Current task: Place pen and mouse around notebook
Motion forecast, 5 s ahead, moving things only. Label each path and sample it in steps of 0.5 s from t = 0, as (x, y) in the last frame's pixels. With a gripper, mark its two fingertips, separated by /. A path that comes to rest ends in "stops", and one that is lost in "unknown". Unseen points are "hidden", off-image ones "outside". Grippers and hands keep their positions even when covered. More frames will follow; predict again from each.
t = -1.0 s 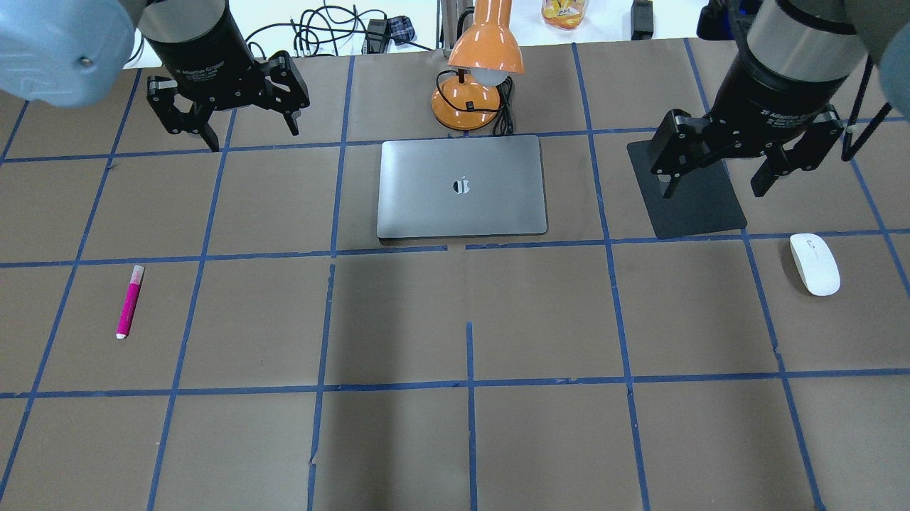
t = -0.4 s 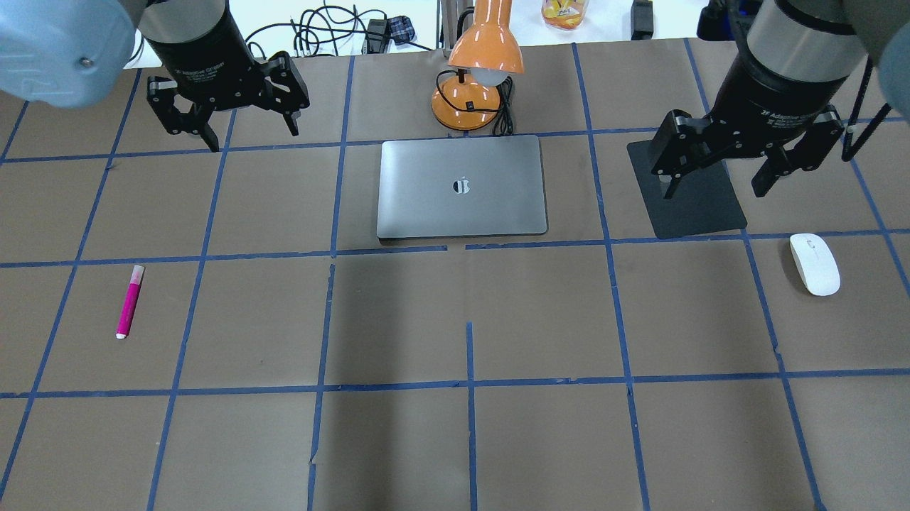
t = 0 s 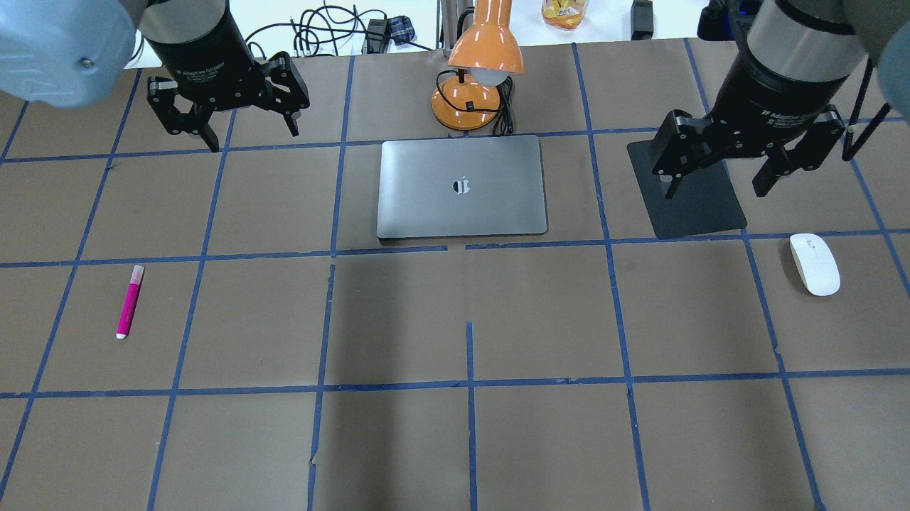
pink marker pen: (129, 301) (129, 301) (129, 301) (129, 301) (129, 301) (129, 301) (129, 301) (135, 302) (141, 295) (197, 273) (327, 236)
robot's left gripper: (221, 147)/(293, 132) (216, 152)/(289, 139) (156, 171)/(227, 165) (99, 198)/(163, 199) (84, 264)/(136, 269) (106, 298)/(153, 300) (113, 302)/(158, 303) (132, 303)/(144, 303) (136, 297)/(145, 297) (213, 275)/(221, 270) (327, 238)/(334, 231)
robot's right gripper: (667, 193)/(752, 191) (672, 189)/(757, 188) (706, 185)/(793, 184) (754, 168)/(837, 173) (818, 164)/(896, 168) (848, 178)/outside (822, 226)/(883, 222) (801, 246)/(857, 241) (793, 257)/(846, 253) (789, 262)/(839, 259) (791, 263)/(837, 260)

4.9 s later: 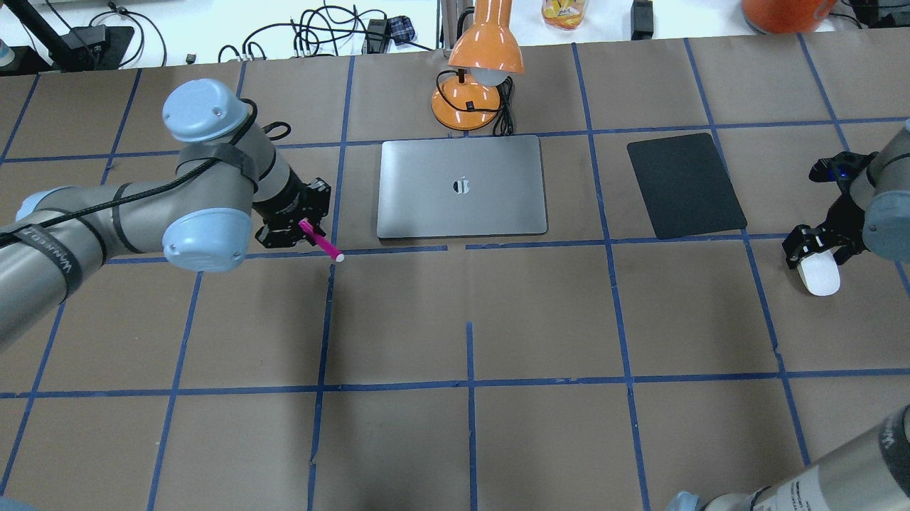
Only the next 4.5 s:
pink marker pen: (313, 233) (414, 253) (457, 283) (470, 296) (472, 291) (470, 296) stops
white computer mouse: (815, 264) (817, 265) (823, 257) (804, 209) (729, 165) (701, 166) (682, 168) stops
robot's left gripper: (311, 242)/(318, 236) (413, 254)/(417, 246) (460, 297)/(462, 289) (467, 302)/(469, 294) (469, 298)/(470, 289) (462, 306)/(470, 268) (410, 263)/(448, 223) (282, 190)/(351, 176) (243, 167)/(316, 162) (247, 165)/(318, 160)
robot's right gripper: (791, 263)/(837, 260) (798, 264)/(832, 261) (808, 249)/(843, 246) (784, 207)/(820, 202) (708, 164)/(741, 156) (668, 164)/(698, 157) (667, 168)/(701, 162) (669, 160)/(718, 154) (678, 147)/(739, 148) (670, 171)/(743, 174)

